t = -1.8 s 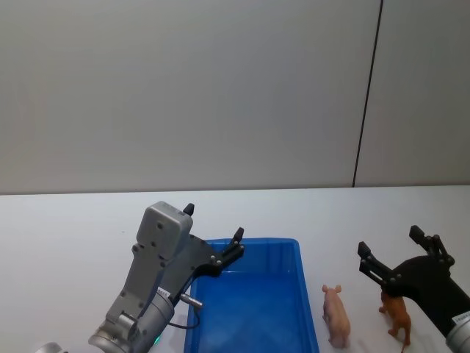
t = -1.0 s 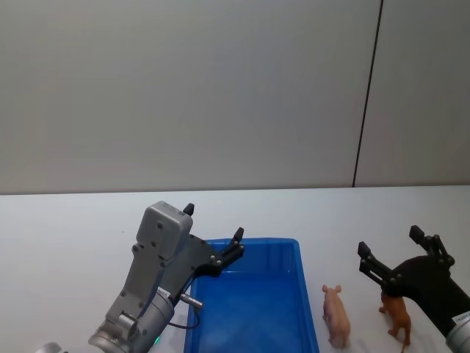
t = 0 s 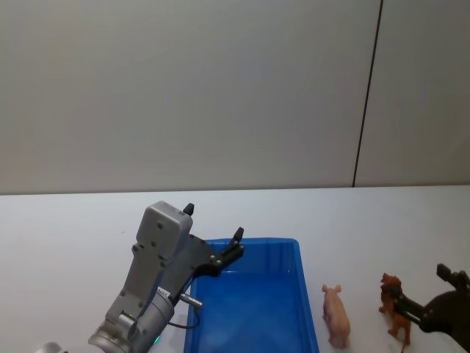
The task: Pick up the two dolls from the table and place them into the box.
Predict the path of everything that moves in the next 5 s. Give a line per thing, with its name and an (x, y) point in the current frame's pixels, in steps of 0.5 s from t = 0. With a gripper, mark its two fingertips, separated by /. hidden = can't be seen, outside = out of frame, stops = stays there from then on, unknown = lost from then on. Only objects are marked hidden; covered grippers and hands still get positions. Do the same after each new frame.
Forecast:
brown toy lion: (395, 307) (395, 307) (395, 307) (396, 305) (393, 288) (368, 256) (315, 252) (255, 291) (231, 306) stops
right gripper: (391, 288)/(440, 267) (390, 305)/(435, 286) (389, 320)/(429, 304) (394, 324)/(417, 317) (391, 310)/(410, 307) (366, 281)/(388, 279) (324, 267)/(347, 258) (283, 274)/(312, 254) (284, 274)/(319, 249) (312, 284)/(351, 262) (322, 313)/(362, 293)

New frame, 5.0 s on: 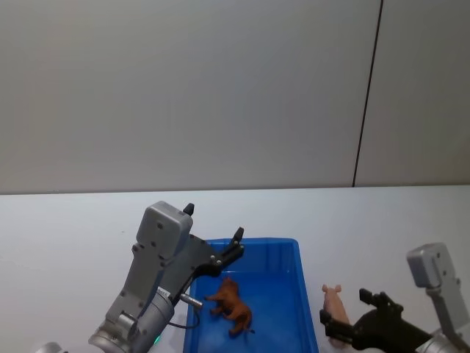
pink toy pig: (336, 316) (336, 316) (336, 312) (336, 293) (323, 259) (291, 257) (256, 316) (257, 321) stops
left gripper: (192, 204)/(242, 229) (192, 204)/(242, 229) (192, 204)/(242, 229) (192, 204)/(242, 229) (192, 204)/(242, 229) (192, 204)/(242, 229) (192, 204)/(242, 229) (192, 204)/(242, 229) (166, 223)/(216, 246) (140, 242)/(190, 263) (114, 279)/(162, 299)
right gripper: (322, 313)/(362, 293) (320, 326)/(356, 308) (326, 325)/(350, 314) (331, 307)/(351, 297) (319, 276)/(340, 264) (288, 265)/(309, 250) (274, 271)/(311, 247) (307, 271)/(347, 247) (318, 274)/(358, 249) (330, 276)/(369, 252) (330, 276)/(370, 252)

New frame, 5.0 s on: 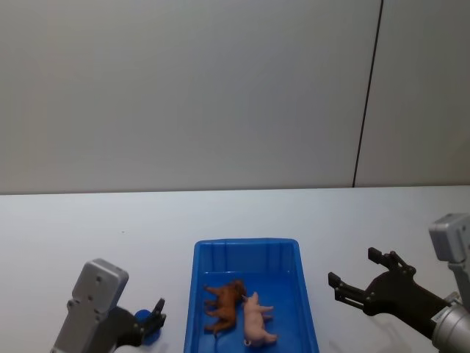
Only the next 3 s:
round blue toy: (145, 327) (145, 327) (145, 327) (146, 315) (147, 295) (187, 254) (218, 298)
left gripper: (114, 279)/(162, 299) (117, 302)/(164, 322) (123, 306)/(167, 324) (129, 298)/(167, 312) (137, 282)/(164, 291) (178, 241)/(203, 254) (234, 222)/(269, 255)

